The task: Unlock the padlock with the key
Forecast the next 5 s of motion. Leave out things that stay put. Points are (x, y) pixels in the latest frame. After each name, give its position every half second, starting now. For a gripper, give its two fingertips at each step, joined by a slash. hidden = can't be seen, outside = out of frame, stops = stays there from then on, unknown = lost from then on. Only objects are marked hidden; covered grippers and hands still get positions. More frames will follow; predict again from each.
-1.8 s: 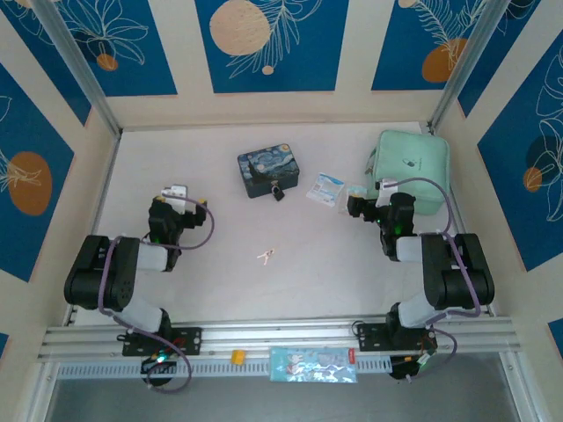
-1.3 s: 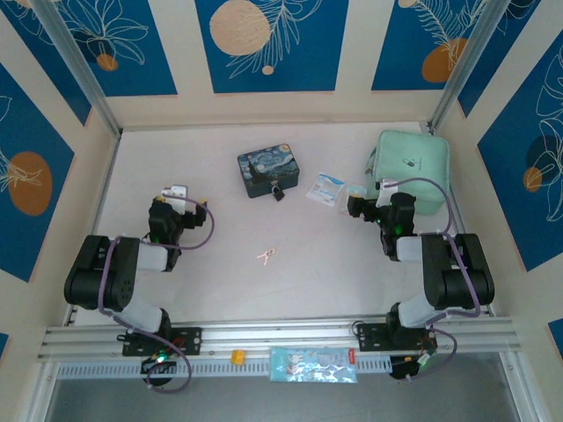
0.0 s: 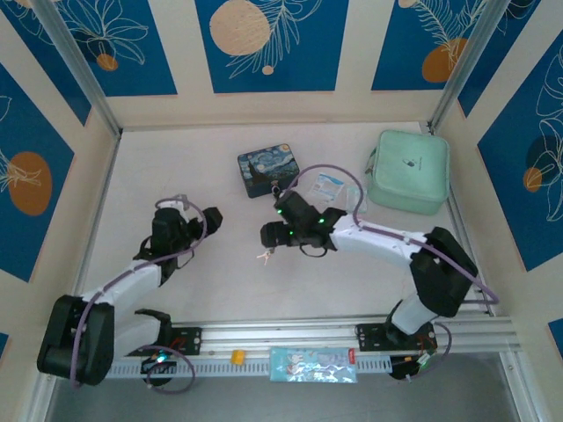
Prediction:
small metal keys on ring: (267, 254) (267, 254) (267, 256) (266, 257) (267, 239) (268, 239) (263, 236) (259, 231) (259, 232) (253, 229) (252, 232)
robot's left gripper: (196, 221)/(216, 212) (199, 230)/(217, 217) (193, 224)/(212, 211) (195, 229)/(214, 217) (214, 233)/(231, 222) (229, 232)/(242, 220) (248, 230)/(255, 217) (254, 223)/(256, 218) (256, 218)/(256, 218) (250, 216)/(250, 216) (250, 219)/(250, 219)
robot's right gripper: (269, 236)/(293, 233) (268, 244)/(283, 245) (269, 249)/(280, 250) (270, 249)/(270, 249) (270, 234)/(270, 234) (272, 240)/(272, 240) (263, 228)/(263, 228) (261, 226)/(261, 226) (261, 227)/(262, 227) (264, 225)/(273, 217) (253, 241)/(261, 230)

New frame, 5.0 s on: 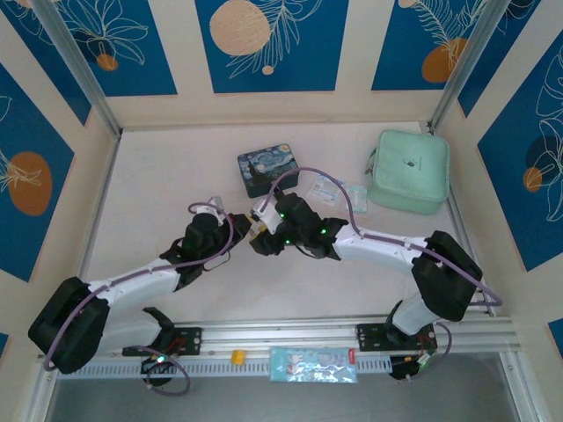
small metal keys on ring: (252, 232) (259, 224) (266, 215) (270, 213) (269, 218) (269, 218) (267, 216) (262, 215) (262, 213) (270, 214) (275, 215)
robot's left gripper: (250, 219)/(250, 219) (250, 219)/(250, 219) (240, 220)/(251, 209) (244, 203)/(253, 198) (262, 197)/(267, 196) (267, 198)/(268, 197) (266, 201)/(266, 201) (260, 203)/(260, 203) (260, 203)/(260, 203) (252, 202)/(261, 197) (263, 198)/(268, 195)
robot's right gripper: (253, 241)/(261, 230) (251, 232)/(255, 226) (255, 226)/(257, 224) (267, 209)/(268, 209) (265, 215)/(265, 215) (265, 215)/(265, 214) (268, 215)/(272, 209) (257, 223)/(266, 212) (261, 215)/(265, 211) (271, 207)/(271, 207) (269, 207)/(269, 207)

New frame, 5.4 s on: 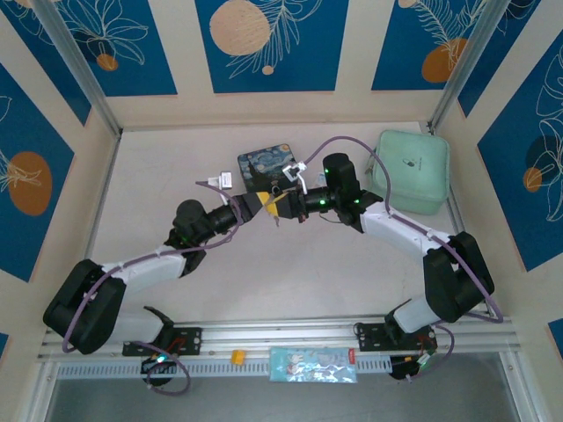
small metal keys on ring: (274, 215) (268, 213) (268, 213) (268, 213) (270, 212) (275, 211) (281, 209) (306, 205) (311, 204) (311, 204) (310, 209)
robot's left gripper: (267, 194)/(267, 194) (265, 193)/(265, 193) (265, 196)/(265, 196) (264, 195)/(264, 195) (263, 195)/(263, 195) (262, 196)/(262, 196) (250, 201)/(261, 199) (266, 201)/(279, 198) (270, 200)/(283, 195) (276, 194)/(286, 190) (277, 195)/(280, 194)
robot's right gripper: (268, 207)/(268, 207) (269, 212)/(273, 208) (266, 205)/(268, 203) (266, 208)/(268, 207) (265, 208)/(267, 206) (266, 208)/(266, 208) (281, 206)/(281, 206) (311, 202)/(311, 202) (314, 206)/(314, 206) stops

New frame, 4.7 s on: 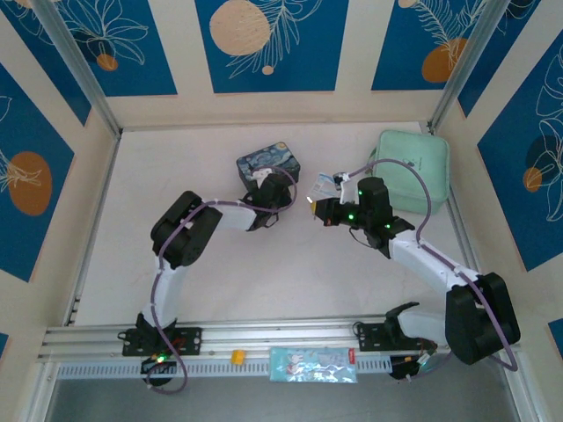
small metal keys on ring: (312, 206) (309, 212) (296, 223) (286, 217) (285, 215) (284, 212) (283, 209) stops
Starry Night tin box: (268, 169) (256, 180) (252, 180) (257, 181) (259, 181) stops
robot's left gripper: (280, 192)/(284, 191) (271, 202)/(274, 201) (269, 199)/(270, 198) (272, 199)/(273, 198) (273, 200)/(274, 198) (274, 199)/(275, 198) (275, 198)/(275, 196) (277, 198)/(278, 197) (277, 199)/(278, 198) stops
robot's right gripper: (315, 205)/(315, 205) (311, 210)/(311, 210) (297, 222)/(297, 222) (287, 216)/(287, 216) (286, 214)/(286, 214) (284, 210)/(284, 210) (283, 208)/(283, 208) (281, 205)/(281, 205) (282, 206)/(282, 206) (279, 205)/(280, 205) (283, 198)/(288, 201)

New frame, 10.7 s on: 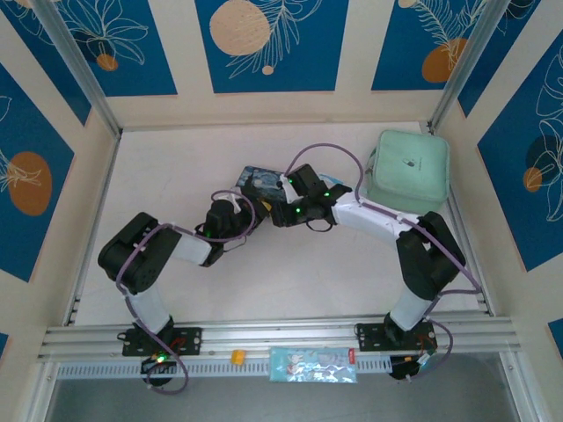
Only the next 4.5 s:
small metal keys on ring: (272, 215) (275, 231) (272, 235) hidden hidden hidden hidden hidden hidden hidden
black padlock: (265, 207) (262, 225) (261, 229) (258, 229) hidden hidden hidden hidden hidden hidden
robot's left gripper: (268, 209)/(269, 208) (261, 223)/(263, 221) (252, 227)/(262, 219) (226, 217)/(237, 206) (207, 221)/(218, 209) (207, 225)/(218, 213) stops
robot's right gripper: (277, 218)/(285, 216) (283, 222)/(291, 219) (283, 220)/(291, 218) (266, 231)/(275, 226) (251, 235)/(263, 226) (258, 233)/(268, 224) (261, 227)/(267, 222) (266, 227)/(268, 225) (264, 227)/(266, 225) (258, 223)/(260, 221)

